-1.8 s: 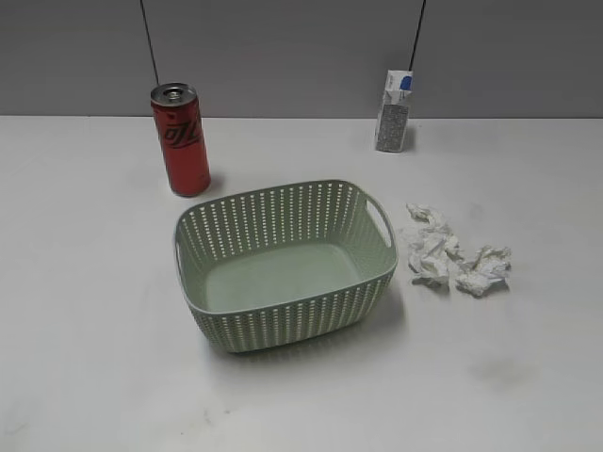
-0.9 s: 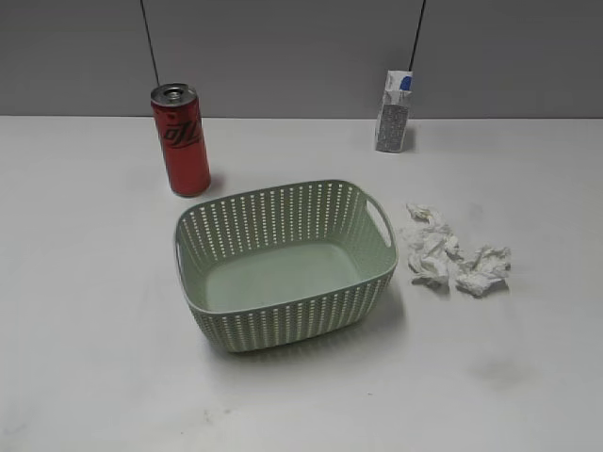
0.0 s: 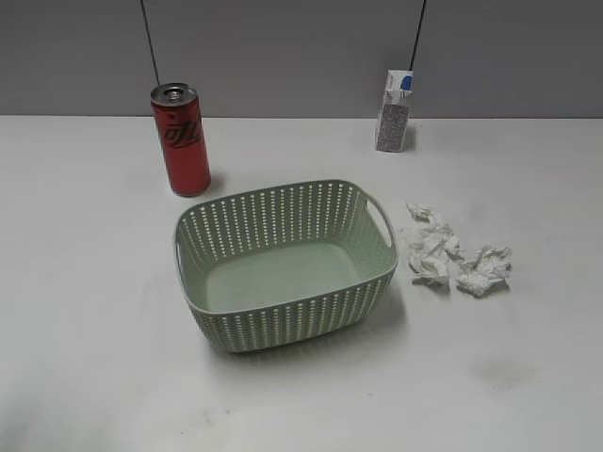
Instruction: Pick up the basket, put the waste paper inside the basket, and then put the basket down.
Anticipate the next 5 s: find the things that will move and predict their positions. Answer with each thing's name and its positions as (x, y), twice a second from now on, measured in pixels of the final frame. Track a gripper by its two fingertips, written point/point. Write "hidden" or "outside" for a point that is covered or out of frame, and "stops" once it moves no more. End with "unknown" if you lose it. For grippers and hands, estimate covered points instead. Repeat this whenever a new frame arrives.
green perforated basket: (285, 266) (285, 266) (285, 266) (285, 266) (285, 266) (271, 278) (238, 264) (227, 249) stops
crumpled white paper wad: (483, 271) (483, 271) (483, 271) (483, 271) (483, 271) (483, 271) (483, 271) (483, 271) (483, 271) (483, 271) (475, 258)
robot's left gripper: outside (43, 216)/(100, 223) (138, 257)/(188, 250) (156, 270)/(204, 259) (180, 283)/(220, 277) (195, 274)/(196, 274) (170, 223)/(170, 223) (153, 221)/(153, 221) stops
robot's right gripper: outside outside outside outside outside outside outside outside outside outside (491, 262)/(536, 259)

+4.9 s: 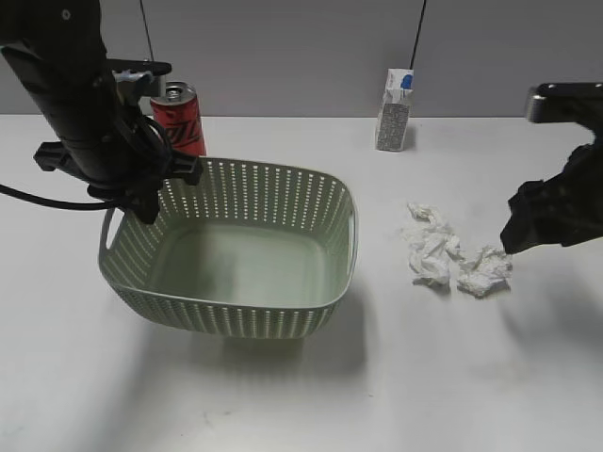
crumpled white paper wad: (483, 271) (447, 216) (410, 162) (365, 141) (289, 260) (300, 270) (303, 269) (303, 269) (302, 270) (298, 277) (296, 279)
crumpled white paper wad: (430, 260) (430, 260) (430, 260) (430, 260) (430, 260) (430, 260) (430, 260) (424, 236) (297, 95) (260, 230) (244, 289)
robot's right gripper: (507, 246)/(555, 242) (467, 278)/(505, 276) (492, 256)/(493, 256) (341, 124)/(341, 124) (252, 220)/(296, 200) (390, 151)/(439, 141) (411, 263)/(457, 261) (430, 250)/(432, 250) (307, 137)/(308, 137) (247, 233)/(300, 209) (392, 169)/(436, 156)

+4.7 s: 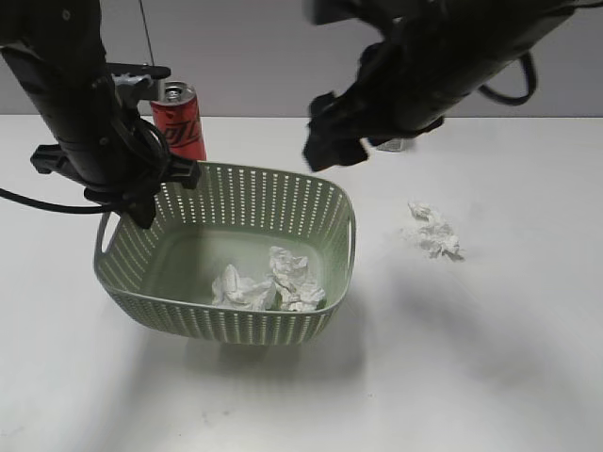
green perforated basket: (225, 252) (226, 251) (226, 249) (227, 247) (231, 244) (234, 242) (244, 252) (272, 233) (285, 237) (285, 246) (286, 250)
crumpled white paper wad: (296, 280) (297, 278) (297, 277) (299, 276) (303, 275) (306, 273) (317, 277) (337, 251) (342, 252) (339, 261) (339, 266)
crumpled white paper wad: (244, 290) (244, 289) (245, 287) (246, 286) (252, 284) (252, 284) (263, 289) (285, 261) (294, 263) (294, 271) (294, 274)
twisted white paper piece: (434, 231) (437, 223) (440, 215) (420, 214) (307, 239) (232, 256) (238, 267) (261, 250) (270, 252) (267, 262) (267, 266)
robot's left gripper: (154, 226)/(154, 226) (155, 225)/(155, 225) (155, 223)/(155, 223) (157, 219)/(157, 219) (161, 218)/(161, 218) (162, 218)/(162, 218) (171, 228)/(171, 228) (192, 224)/(192, 224) (209, 227)/(210, 227) (196, 231)/(229, 230) (167, 189)/(218, 188)
robot's right gripper: (315, 162)/(366, 144) (394, 195)/(431, 177) (401, 236)/(436, 225) (418, 180)/(419, 180) (266, 143)/(267, 143) (237, 192)/(289, 172) (491, 115)/(543, 107) outside outside outside outside

